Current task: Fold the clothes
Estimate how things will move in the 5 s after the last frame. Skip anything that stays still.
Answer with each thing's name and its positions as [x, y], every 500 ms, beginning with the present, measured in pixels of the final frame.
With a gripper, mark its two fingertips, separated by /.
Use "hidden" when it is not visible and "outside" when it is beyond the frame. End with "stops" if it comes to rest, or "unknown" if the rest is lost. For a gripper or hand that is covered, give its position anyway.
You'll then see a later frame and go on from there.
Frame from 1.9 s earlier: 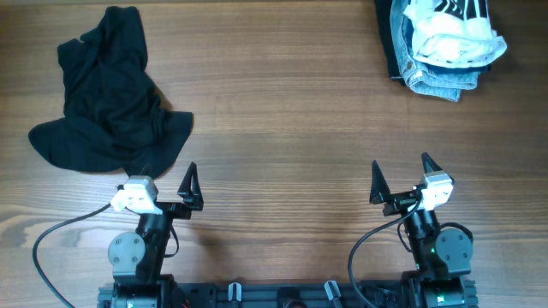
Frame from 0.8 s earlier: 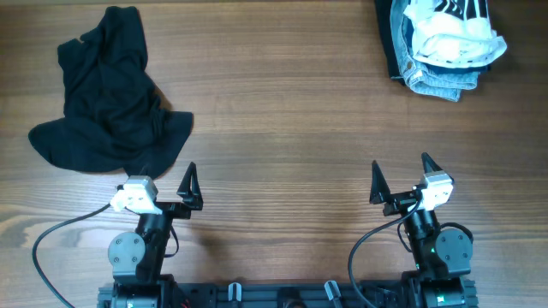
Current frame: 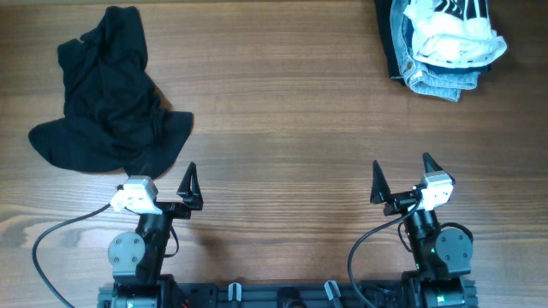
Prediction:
black t-shirt: [110, 104] [110, 104] [110, 104] [110, 104] [110, 104] [110, 104] [110, 104] [112, 103] [129, 93] [154, 80] [204, 83]
robot's left gripper: [149, 162]/[190, 163] [149, 163]/[190, 163] [148, 162]/[190, 162] [137, 138]/[183, 134] [136, 128]/[181, 119] [140, 156]/[175, 143] [129, 168]/[163, 152] [129, 168]/[157, 154] [156, 158]/[156, 158] [248, 90]/[249, 90] [310, 90]/[310, 90]
robot's right gripper: [377, 162]/[423, 154] [383, 157]/[431, 149] [369, 163]/[415, 146] [354, 123]/[396, 100] [332, 84]/[365, 77] [325, 94]/[355, 95] [315, 100]/[347, 99] [316, 100]/[348, 99] [318, 100]/[348, 99] [356, 84]/[382, 91] [393, 72]/[417, 84]

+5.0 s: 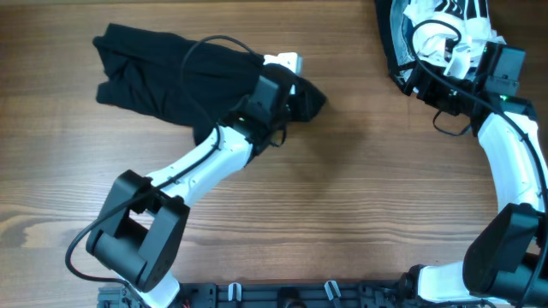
black t-shirt: [204, 83] [245, 91] [250, 94] [253, 97] [253, 97] [253, 97] [253, 95] [249, 94] [249, 98] [253, 98] [256, 98]
robot's left gripper: [310, 90]/[310, 90] [338, 89]/[362, 94] [234, 79]/[274, 71] [130, 117]/[164, 91] [104, 132]/[134, 102] [102, 130]/[132, 100] [105, 133]/[135, 104] [105, 133]/[137, 106] [127, 109]/[164, 94] [136, 95]/[173, 85] [162, 100]/[192, 96]
robot's right gripper: [393, 72]/[417, 84] [413, 71]/[436, 85] [402, 76]/[425, 90] [294, 121]/[325, 115] [252, 162]/[276, 141] [253, 174]/[270, 148] [278, 159]/[278, 158] [300, 118]/[300, 118] [312, 143]/[312, 142] [323, 128]/[324, 127] [333, 121]/[334, 121]

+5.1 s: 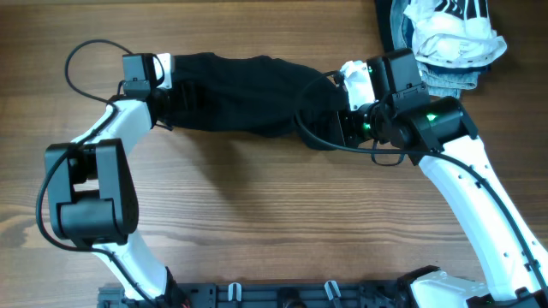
black t-shirt: [257, 98] [257, 98] [257, 98] [257, 98] [257, 98] [254, 96] [249, 91] [239, 86] [229, 91] [250, 118] [258, 120]
robot's left gripper: [166, 97]/[195, 94] [170, 96]/[196, 95] [174, 97]/[193, 96] [176, 94]/[190, 93] [183, 92]/[183, 92] [158, 56]/[158, 56] [105, 47]/[105, 47] [85, 28]/[85, 28] [71, 57]/[71, 57] [135, 88]/[135, 88] [164, 90]/[164, 90]
robot's right gripper: [333, 121]/[334, 121] [331, 120]/[332, 120] [330, 116]/[331, 116] [330, 114]/[330, 114] [330, 114]/[330, 114] [324, 93]/[325, 93] [366, 70]/[367, 70] [383, 33]/[384, 33] [383, 58]/[384, 58] [372, 81]/[372, 81] [361, 85]/[362, 85]

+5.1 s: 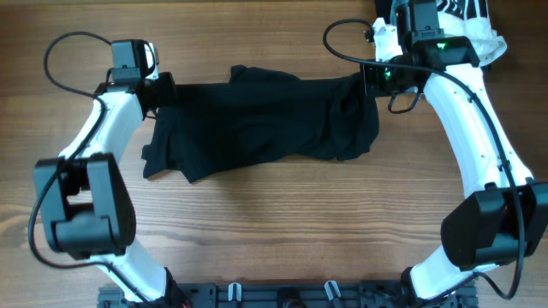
black t-shirt: [259, 121] [259, 121] [259, 121] [259, 121] [259, 121] [254, 113] [247, 105] [243, 115] stops
robot's left gripper: [162, 89]/[167, 88] [150, 101]/[184, 93] [169, 116]/[193, 110] [182, 114]/[196, 111] [192, 113]/[193, 113] [177, 85]/[177, 85] [106, 38]/[106, 38] [110, 49]/[110, 49] stops
robot's right gripper: [361, 84]/[361, 84] [360, 82]/[360, 82] [360, 82]/[360, 82] [360, 82]/[360, 82] [360, 81]/[360, 81] [358, 83]/[359, 83] [362, 80]/[363, 80] [360, 99]/[375, 100] [340, 95]/[356, 93] [295, 124]/[309, 117] [288, 126]/[294, 121]

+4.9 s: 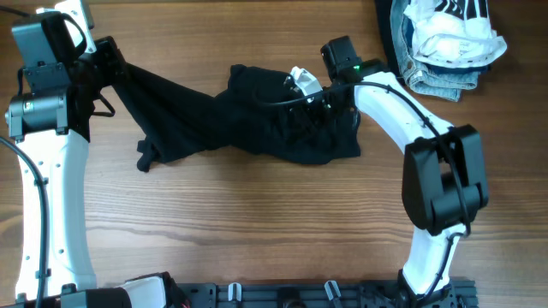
black t-shirt: [242, 117] [240, 115] [203, 96] [176, 115] [182, 119] [184, 121] [184, 121] [184, 121] [187, 115] [200, 85] [216, 74]
robot's left gripper: [109, 50]/[109, 50] [105, 40]/[105, 40] [71, 8]/[71, 8] [74, 24]/[74, 24] [90, 30]/[90, 30] [92, 33]/[92, 33] [92, 35]/[93, 35] [93, 36]/[93, 36] [91, 38]/[91, 38] [80, 19]/[80, 19] outside
robot's right gripper: [287, 127]/[297, 119] [299, 106]/[299, 106] [400, 10]/[400, 10] [348, 49]/[364, 42] [237, 94]/[253, 86] [198, 104]/[234, 99] [205, 114]/[226, 113] [215, 120]/[216, 120] [238, 93]/[238, 93] [319, 14]/[319, 14] outside

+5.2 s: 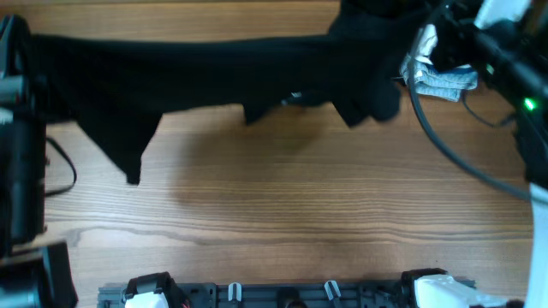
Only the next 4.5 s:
black t-shirt: [223, 74] [234, 104] [249, 124] [253, 118] [255, 127] [255, 96] [263, 73] [272, 54] [280, 63] [277, 86]
robot's left gripper: [13, 16]/[13, 16] [46, 50]/[47, 50] [71, 56]/[71, 56] [82, 48]/[82, 48] [82, 59]/[82, 59] outside outside outside [137, 30]/[137, 30] [145, 104]/[145, 104]
robot's right gripper: outside [447, 14]/[447, 14] [419, 8]/[419, 8] [416, 14]/[416, 14] [417, 40]/[417, 40] outside outside outside [390, 28]/[390, 28] [387, 91]/[388, 91]

